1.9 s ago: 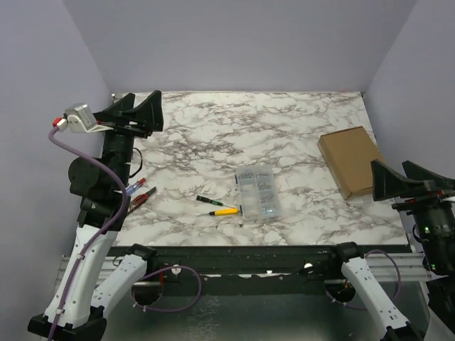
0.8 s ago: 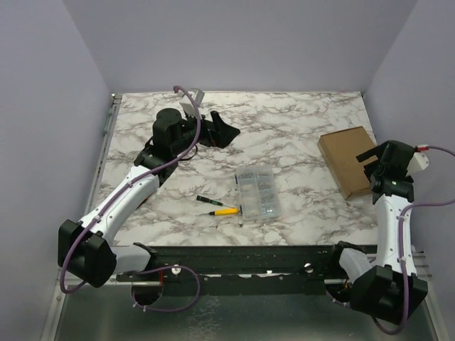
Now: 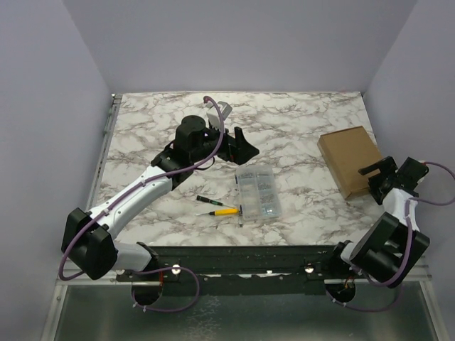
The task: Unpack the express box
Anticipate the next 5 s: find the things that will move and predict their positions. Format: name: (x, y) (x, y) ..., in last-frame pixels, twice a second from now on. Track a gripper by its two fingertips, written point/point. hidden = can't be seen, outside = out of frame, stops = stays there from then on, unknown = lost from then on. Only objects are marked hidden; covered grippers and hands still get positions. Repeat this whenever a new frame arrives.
brown cardboard box: (351, 163) (346, 153) (284, 151) (287, 151) (295, 145) (299, 141) (299, 141) (286, 138) (272, 136) (271, 135) (268, 132)
robot's left gripper: (242, 144)/(259, 152) (243, 146)/(260, 153) (246, 154)/(263, 159) (249, 162)/(266, 160) (269, 154)/(282, 148) (272, 137)/(286, 131) (253, 142)/(269, 136) (249, 146)/(264, 140) (237, 144)/(249, 133) (250, 141)/(263, 132) (238, 136)/(250, 125)
robot's right gripper: (362, 171)/(371, 190) (338, 170)/(349, 185) (286, 173)/(301, 182) (309, 152)/(326, 165) (314, 150)/(327, 162) (306, 161)/(317, 172) (324, 127)/(340, 137) (306, 136)/(320, 144) (287, 126)/(298, 137) (290, 141)/(303, 149) (279, 141)/(290, 150)

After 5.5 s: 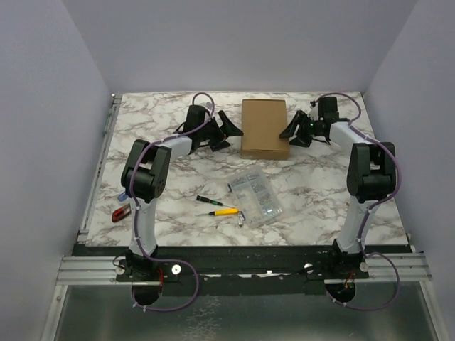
brown cardboard box: (264, 129) (274, 129) (283, 127) (287, 125) (288, 123) (287, 124) (286, 125) (282, 126) (269, 126) (256, 126) (256, 126)
robot's left gripper: (230, 144)/(242, 133) (237, 142)/(248, 131) (249, 141)/(260, 130) (256, 133)/(266, 123) (274, 131)/(284, 123) (273, 136)/(284, 128) (274, 136)/(285, 128) (271, 139)/(282, 132) (246, 147)/(258, 138) (234, 138)/(247, 131) (219, 138)/(236, 132)
robot's right gripper: (281, 136)/(290, 143) (293, 144)/(296, 149) (300, 146)/(301, 150) (304, 148)/(305, 151) (305, 150)/(306, 154) (300, 153)/(303, 157) (308, 139)/(314, 146) (285, 139)/(291, 145) (274, 142)/(281, 148) (275, 141)/(283, 147) (282, 133)/(294, 139)

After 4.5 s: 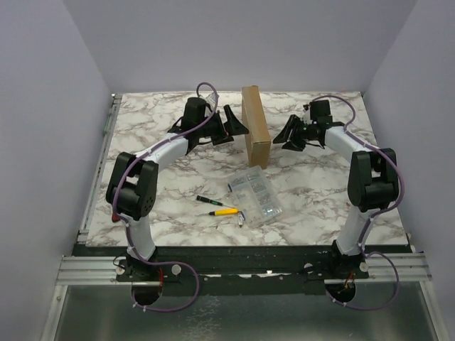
red and black utility knife: (133, 205) (133, 205) (133, 205) (133, 205) (133, 206) (134, 210) (149, 203) (161, 191) (163, 183) stops
blue and red screwdriver: hidden hidden hidden hidden (136, 186) (136, 186) hidden hidden (114, 170) stops
robot's left gripper: (234, 138)/(247, 131) (220, 139)/(237, 132) (143, 161)/(163, 145) (134, 218)/(140, 194) (129, 224)/(130, 201) (131, 222)/(132, 206) (139, 216)/(141, 205) (162, 186)/(162, 186) (167, 175)/(168, 173) (154, 177)/(174, 167) (164, 177)/(185, 179)
robot's right gripper: (274, 141)/(283, 147) (282, 133)/(294, 139) (283, 145)/(296, 149) (284, 142)/(296, 146) (285, 141)/(298, 145) (285, 143)/(298, 146) (289, 143)/(303, 147) (294, 144)/(309, 148) (295, 145)/(310, 149) (294, 145)/(310, 149) (291, 147)/(306, 151)

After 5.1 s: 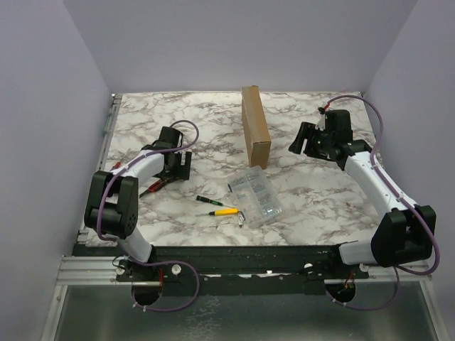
red and black utility knife: (161, 183) (161, 184) (161, 183) (163, 184) (166, 185) (168, 185) (167, 185) (169, 185) (174, 184) (180, 183) (178, 178)
robot's left gripper: (165, 177)/(186, 179) (165, 175)/(187, 177) (165, 177)/(187, 179) (171, 175)/(184, 176) (174, 173)/(184, 174) (172, 157)/(192, 159) (166, 180)/(189, 182) (171, 182)/(186, 183) (174, 178)/(194, 176) (179, 181)/(189, 180) (176, 179)/(184, 179)

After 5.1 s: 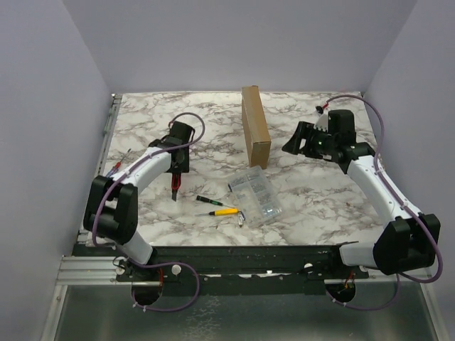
red and black utility knife: (177, 177) (206, 149) (251, 149) hidden hidden hidden hidden hidden hidden (260, 139) (263, 137)
robot's left gripper: (175, 170)/(183, 171) (205, 142)/(213, 143) (254, 143)/(261, 146) (263, 142)/(271, 145) (266, 137)/(284, 145) (269, 140)/(286, 154) (266, 145)/(280, 157) (274, 151)/(276, 153) (264, 149)/(268, 152) (260, 141)/(263, 144) (266, 144)/(269, 146)
robot's right gripper: (284, 147)/(300, 150) (287, 130)/(305, 135) (259, 111)/(274, 121) (268, 125)/(280, 135) (281, 131)/(284, 133) (286, 137)/(289, 140) (287, 136)/(290, 139) (289, 136)/(292, 140) (273, 118)/(294, 128) (259, 121)/(273, 125) (256, 129)/(266, 134)

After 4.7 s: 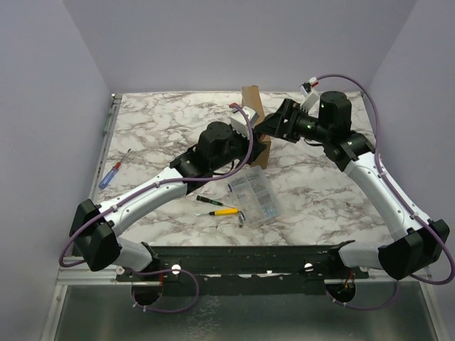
brown cardboard box: (256, 126) (256, 126) (256, 126) (256, 126) (256, 126) (256, 126) (256, 126) (256, 126) (256, 126) (256, 126) (267, 129)
red and black utility knife: (262, 139) (265, 136) (268, 133) (272, 131) (279, 123) (277, 121) (274, 121) (270, 120) (269, 122) stops
robot's left gripper: (263, 144)/(266, 146) (267, 144)/(271, 146) (267, 147)/(270, 149) (253, 136)/(267, 142) (231, 122)/(244, 118) (244, 135)/(254, 131) (250, 139)/(255, 137) (251, 139)/(255, 137) (251, 139)/(256, 137) (241, 135)/(245, 133) (253, 142)/(256, 141)
robot's right gripper: (256, 127)/(268, 131) (257, 130)/(263, 133) (259, 134)/(264, 137) (266, 126)/(272, 128) (280, 110)/(290, 111) (274, 112)/(284, 112) (269, 112)/(280, 111) (268, 111)/(278, 110) (265, 115)/(276, 114) (267, 117)/(277, 118) (267, 120)/(277, 120)

